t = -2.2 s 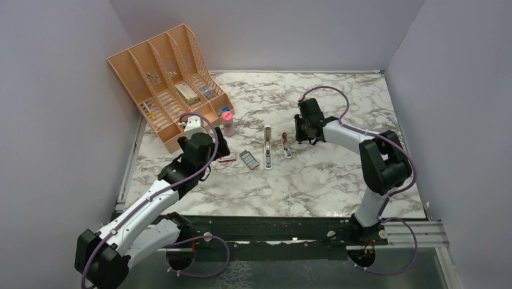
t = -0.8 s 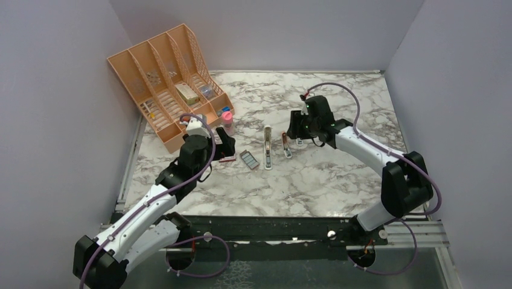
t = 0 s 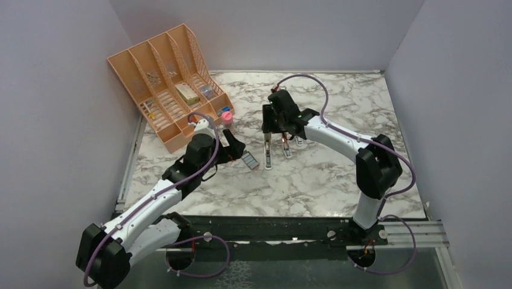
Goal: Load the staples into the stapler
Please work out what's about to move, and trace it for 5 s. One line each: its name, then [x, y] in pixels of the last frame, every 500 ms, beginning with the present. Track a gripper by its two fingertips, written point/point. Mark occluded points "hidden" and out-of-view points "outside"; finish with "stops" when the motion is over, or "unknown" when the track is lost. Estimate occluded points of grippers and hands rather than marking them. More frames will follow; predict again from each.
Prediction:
robot's left gripper: [225, 149]/[244, 144] [233, 154]/[250, 150] [248, 153]/[257, 151] [259, 150]/[263, 149] [264, 160]/[267, 159] [268, 161]/[270, 161] stops
robot's right gripper: [263, 128]/[274, 127] [262, 128]/[272, 127] [264, 128]/[270, 127] [266, 127]/[273, 126] [266, 126]/[272, 125] [265, 127]/[272, 126] [266, 129]/[272, 128] [269, 135]/[276, 134] [269, 141]/[275, 140] [270, 154]/[277, 153] [271, 160]/[277, 158]

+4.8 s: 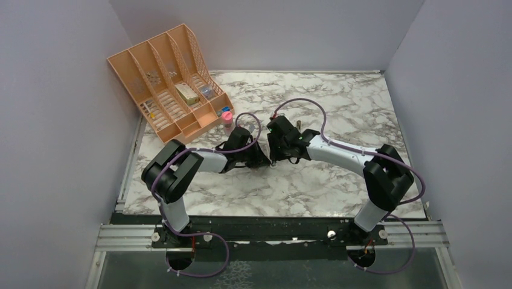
robot's left gripper: [269, 162]/[270, 161] [267, 155]/[268, 154] [255, 146]/[256, 146] [251, 149]/[252, 149] [247, 152]/[249, 152] [240, 147]/[252, 144] [230, 142]/[248, 139] [230, 144]/[249, 141] [237, 145]/[255, 142] [261, 137]/[269, 135] [264, 137]/[272, 135]
robot's right gripper: [271, 157]/[277, 156] [270, 162]/[277, 160] [269, 163]/[275, 161] [267, 161]/[275, 159] [263, 161]/[275, 157] [270, 135]/[283, 132] [275, 131]/[289, 127] [278, 134]/[286, 131] [280, 133]/[284, 131] [281, 126]/[285, 125] [278, 128]/[288, 126]

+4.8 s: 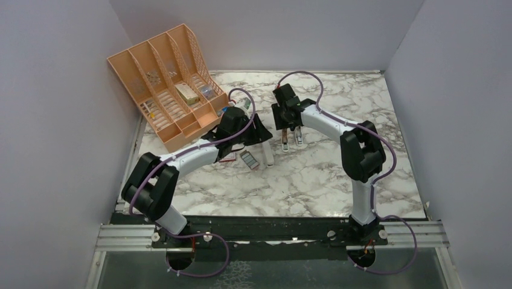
robot's left gripper: [264, 137]/[272, 135] [268, 137]/[274, 135] [275, 136]/[278, 135] [280, 137]/[283, 136] stops
robot's right gripper: [279, 127]/[288, 125] [281, 129]/[286, 128] [282, 127]/[287, 126] [283, 120]/[288, 120] [283, 121]/[288, 120] [283, 121]/[288, 121] [282, 122]/[287, 122] [283, 123]/[288, 123] [284, 130]/[289, 130] [283, 138]/[288, 138] [283, 139]/[288, 139]

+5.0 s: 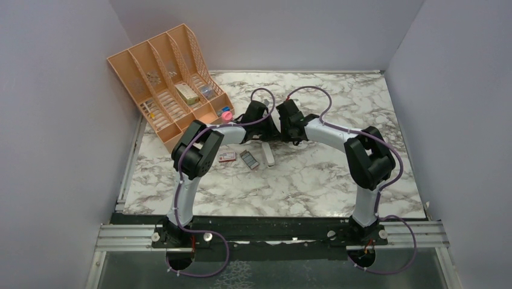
robot's left gripper: [282, 137]/[282, 137] [275, 132]/[276, 132] [267, 126]/[267, 126] [266, 125]/[266, 125] [264, 126]/[265, 126] [263, 129]/[263, 129] [262, 130]/[263, 130] [262, 130]/[262, 130] [262, 128]/[265, 127] [262, 119]/[268, 118] [263, 120]/[270, 119]
robot's right gripper: [283, 139]/[288, 139] [283, 139]/[288, 139] [283, 140]/[288, 139] [279, 142]/[290, 141] [280, 135]/[288, 135] [283, 139]/[287, 139] [282, 139]/[287, 139] [280, 138]/[289, 137] [284, 125]/[296, 124] [293, 118]/[306, 116] [294, 120]/[303, 118]

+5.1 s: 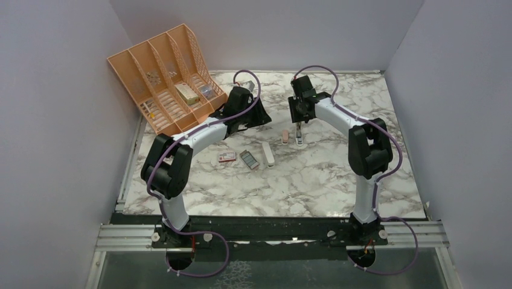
small white stapler: [299, 133] [303, 141] [306, 149] [308, 155] [308, 156] [307, 156] [307, 156] [308, 157] stops
robot's left gripper: [263, 121]/[270, 119] [276, 126]/[283, 125] [284, 149]/[291, 148] [294, 152]/[300, 152] [298, 160]/[301, 160] [299, 164]/[302, 164] [302, 164]/[303, 164] stops
robot's right gripper: [295, 120]/[302, 119] [297, 124]/[302, 123] [306, 135]/[310, 135] [307, 142]/[312, 142] [307, 142]/[312, 142] [307, 142]/[312, 142] [307, 142]/[311, 142] [307, 144]/[312, 145] [306, 149]/[311, 150] [306, 162]/[310, 163] [304, 164]/[309, 164]

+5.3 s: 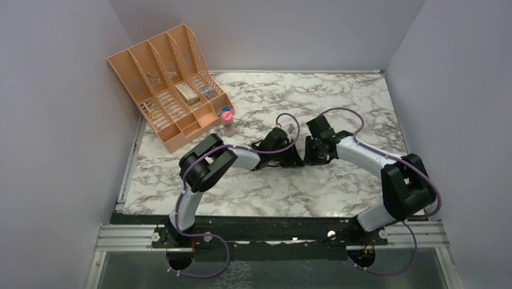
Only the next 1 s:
robot's left gripper: [303, 164]/[304, 164] [303, 164]/[304, 163] [286, 159]/[292, 159]
robot's right gripper: [304, 163]/[310, 164] [304, 160]/[316, 162] [306, 151]/[322, 154]

